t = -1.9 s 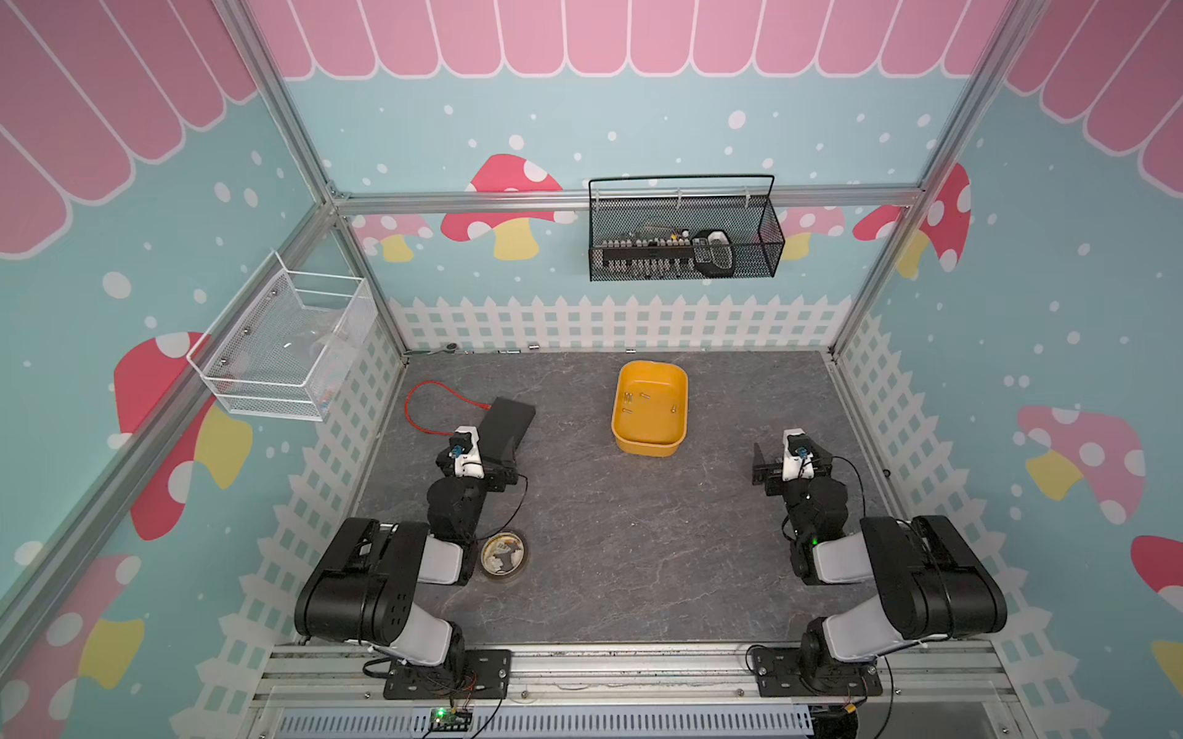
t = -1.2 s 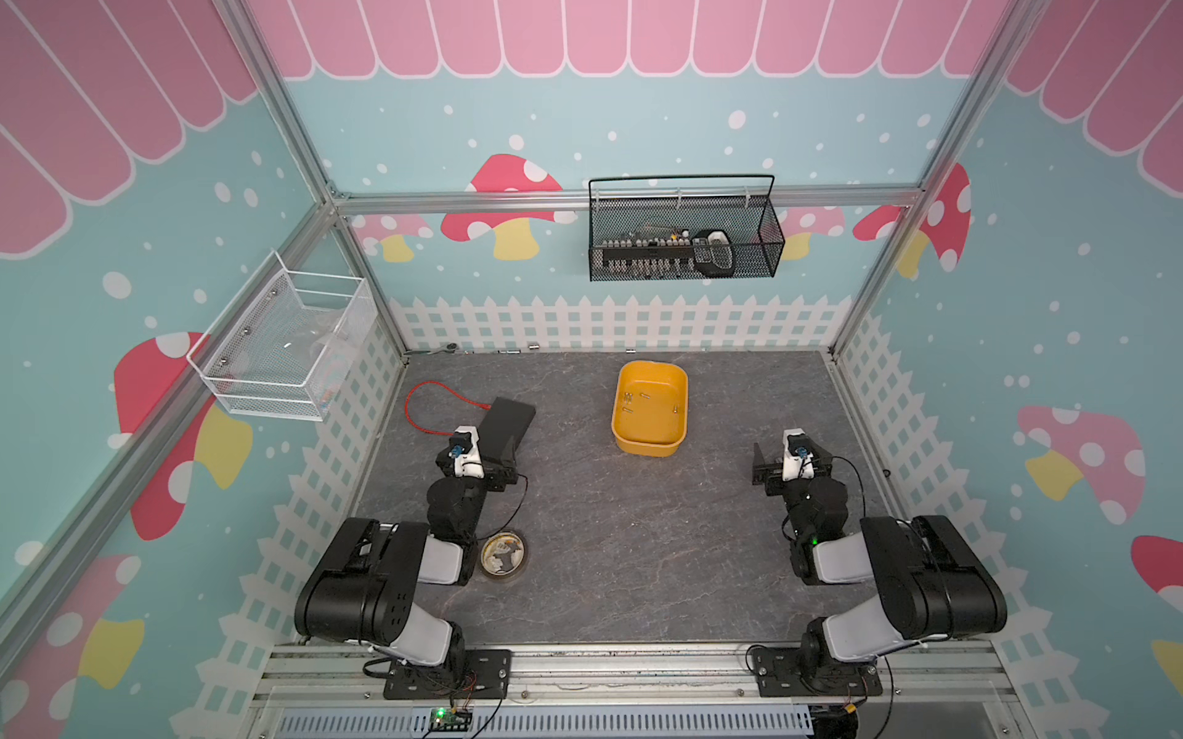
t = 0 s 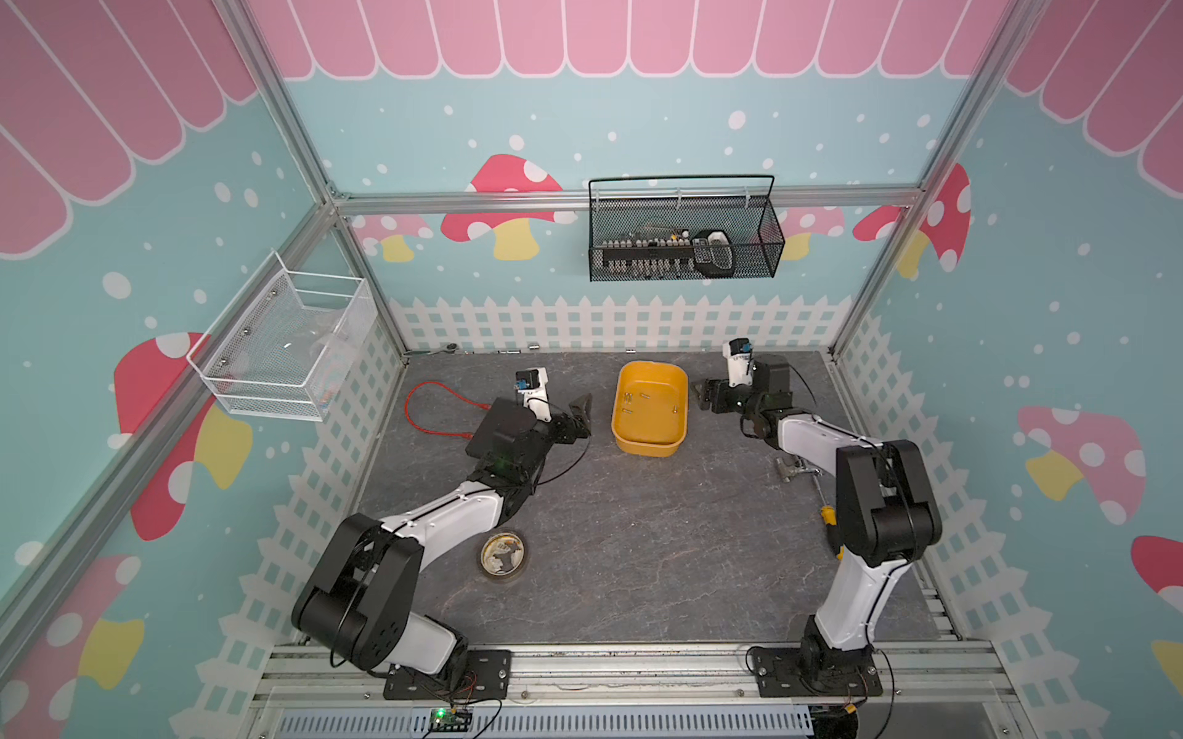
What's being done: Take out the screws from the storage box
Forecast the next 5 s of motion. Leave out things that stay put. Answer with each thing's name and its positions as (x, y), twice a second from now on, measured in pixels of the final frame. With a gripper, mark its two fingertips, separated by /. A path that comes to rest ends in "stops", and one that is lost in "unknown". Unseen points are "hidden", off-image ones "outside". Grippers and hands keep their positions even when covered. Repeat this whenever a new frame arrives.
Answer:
yellow storage box: (651, 408) (651, 408) (655, 419) (664, 442) (664, 497) (661, 518) (657, 528) stops
small silver screw: (641, 394) (641, 394) (639, 403) (645, 424) (634, 477) (628, 495) (625, 501) (625, 503) (625, 503) hidden hidden
small silver screw: (628, 397) (628, 397) (626, 406) (632, 432) (628, 481) (624, 496) (622, 501) (621, 503) (621, 503) hidden hidden
small silver screw: (625, 406) (625, 406) (623, 409) (630, 435) (625, 483) (621, 495) (620, 497) (619, 497) (619, 497) (618, 497) hidden
robot's left gripper: (550, 396)/(590, 396) (569, 409)/(601, 406) (572, 407)/(603, 404) (582, 412)/(608, 408) (611, 448)/(637, 448) (596, 480)/(615, 479) (607, 488)/(613, 488) (602, 471)/(609, 470) (597, 492)/(602, 491) stops
robot's right gripper: (693, 383)/(723, 381) (680, 402)/(696, 402) (682, 400)/(687, 401) (692, 413)/(694, 413) (699, 470)/(700, 470) (689, 512)/(694, 514) (687, 468)/(692, 468) (636, 492)/(640, 490) (620, 511)/(631, 508) (616, 517)/(626, 515) (613, 517)/(623, 514)

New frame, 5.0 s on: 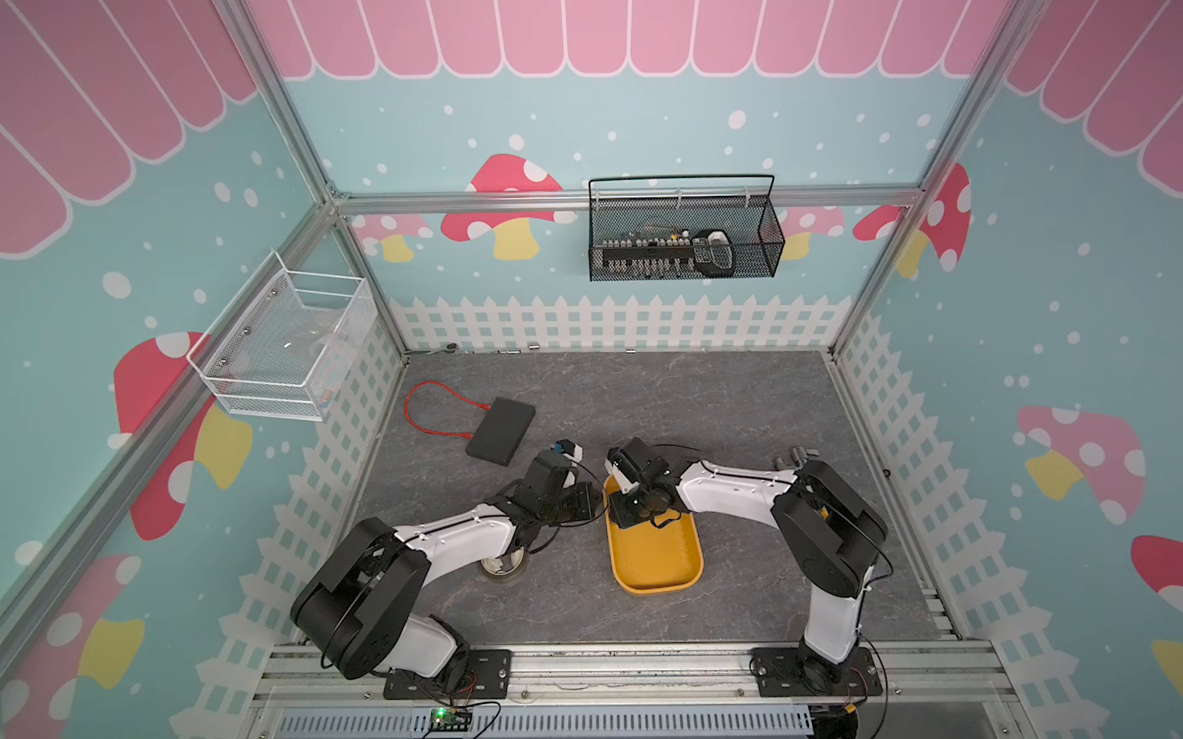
robot's right gripper: (613, 517)/(623, 514) (616, 517)/(627, 513) (624, 522)/(636, 517) (628, 501)/(637, 497) (620, 500)/(628, 495) (623, 502)/(629, 498) (624, 502)/(629, 499) (626, 485)/(627, 484) (626, 496)/(635, 491) (623, 511)/(628, 507) (623, 510)/(628, 506)

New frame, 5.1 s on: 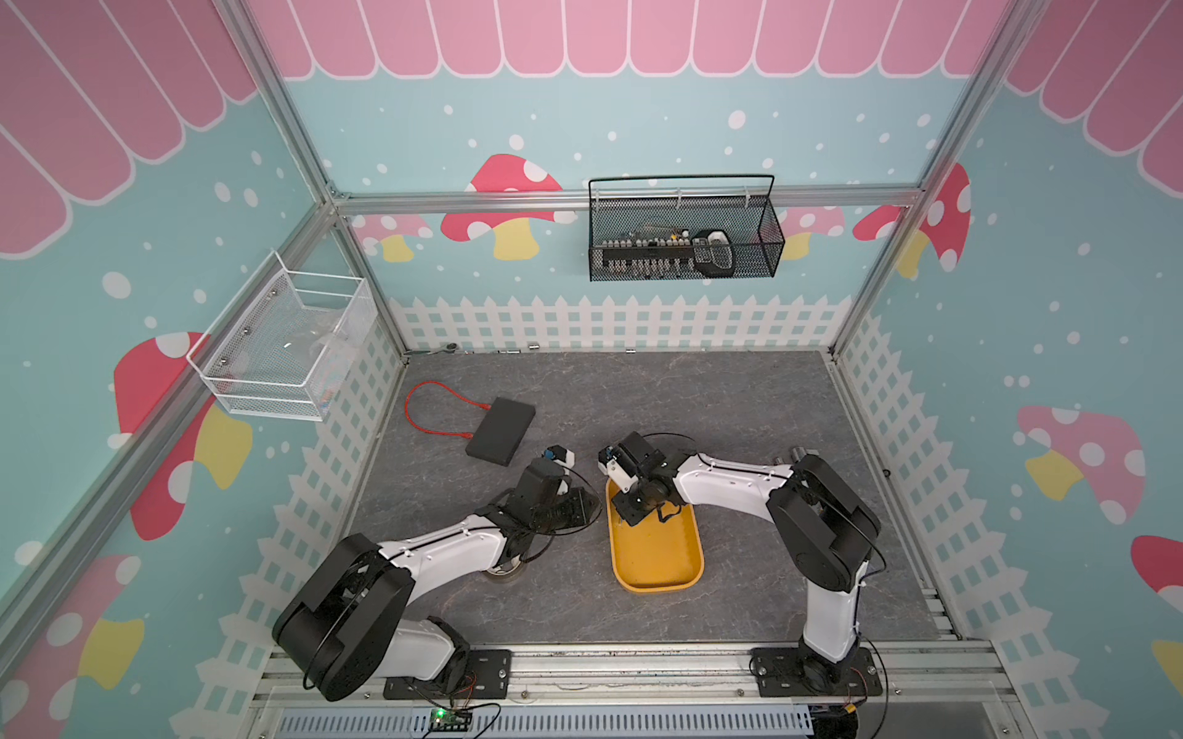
small silver screw: hidden hidden (627, 508) (696, 486) (704, 513) stops
robot's left gripper: (592, 503)/(598, 502) (590, 505)/(596, 503) (597, 499)/(603, 498) (629, 491)/(636, 490) (633, 511)/(644, 511) (629, 500)/(641, 500) (621, 472)/(632, 473) (630, 474)/(639, 475) (634, 493)/(641, 494) (619, 488)/(632, 490) (619, 490)/(633, 492)
robot's right gripper: (623, 510)/(628, 506) (625, 508)/(626, 507) (623, 494)/(624, 493) (696, 462)/(697, 462) (707, 510)/(710, 510) (701, 502)/(712, 500) (681, 476)/(691, 474) (676, 482)/(685, 480) (677, 477)/(686, 476) stops

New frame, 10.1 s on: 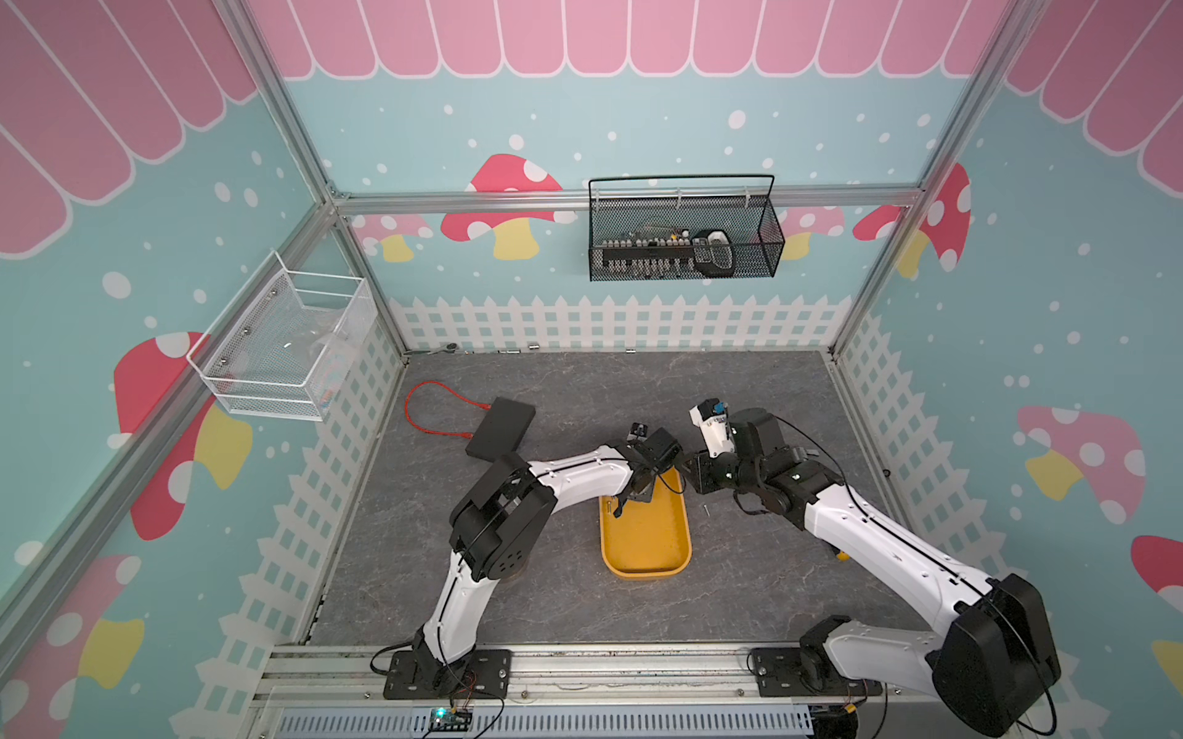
robot's left gripper: (618, 481)/(631, 484) (623, 481)/(630, 483) (628, 483)/(629, 483) (631, 480)/(632, 480) (617, 477)/(618, 477) (573, 475)/(574, 475) (561, 458)/(562, 458) (560, 462)/(561, 462) stops
robot's right gripper: (675, 463)/(683, 461) (676, 463)/(685, 461) (676, 463)/(684, 461) (672, 461)/(680, 459) (647, 473)/(655, 470) (612, 466)/(620, 459) (634, 502)/(644, 496) (626, 501)/(636, 493) (618, 501)/(627, 494) stops

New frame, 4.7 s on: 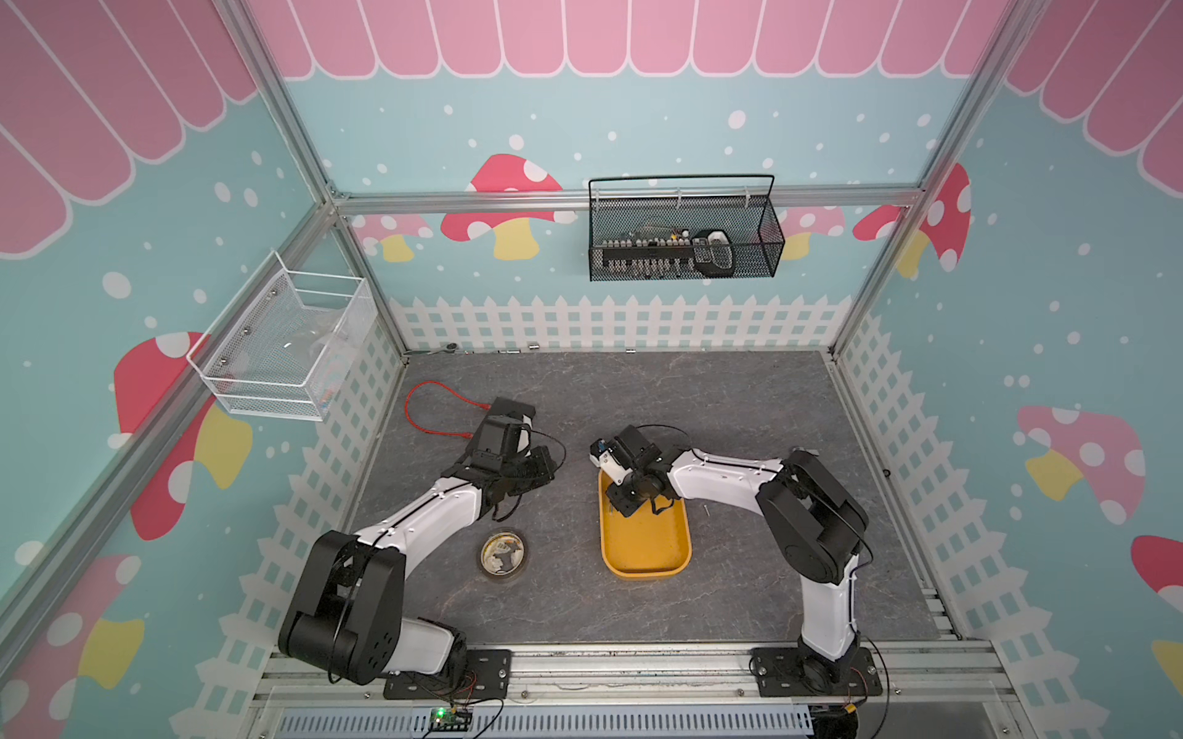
robot's left gripper: (554, 467)/(556, 466) (556, 468)/(557, 467) (580, 476)/(582, 475) (623, 481)/(628, 481) (604, 477)/(609, 476) (586, 479)/(590, 478) (587, 492)/(587, 492) (586, 499)/(587, 499) stops
robot's right gripper: (615, 500)/(622, 493) (619, 498)/(621, 497) (631, 459)/(632, 458) (697, 491)/(699, 491) (695, 515)/(702, 514) (689, 482)/(695, 481) (628, 500)/(638, 496) (612, 508)/(620, 505) (606, 505)/(615, 501) (609, 504)/(618, 500) (614, 505)/(625, 500)

